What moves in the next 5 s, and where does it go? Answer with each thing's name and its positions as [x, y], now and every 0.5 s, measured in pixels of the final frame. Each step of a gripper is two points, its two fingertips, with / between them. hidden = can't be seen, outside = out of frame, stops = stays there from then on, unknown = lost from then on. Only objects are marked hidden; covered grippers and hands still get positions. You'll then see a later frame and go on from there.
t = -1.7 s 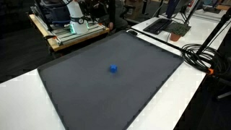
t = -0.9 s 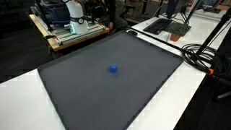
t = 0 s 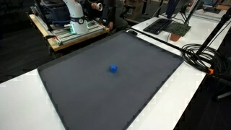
gripper: [104, 25]/[107, 24] [106, 27]/[107, 25] [110, 33]/[106, 31] [114, 37]/[107, 35] [116, 40]/[106, 38] [118, 47]/[106, 45] [118, 49]/[106, 46] [119, 55]/[107, 52] [122, 60]/[110, 57] [123, 61]/[110, 59] [120, 67]/[108, 63]

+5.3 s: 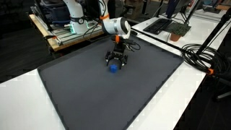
gripper: [120, 69]/[108, 66] [118, 70]/[112, 69] [117, 71]/[112, 69] [117, 70]/[113, 69] [120, 67]/[115, 66] stops

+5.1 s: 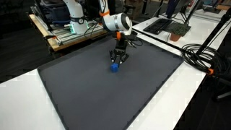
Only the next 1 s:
gripper: [118, 67]/[114, 66] [120, 68]/[113, 67] [125, 55]/[113, 54]

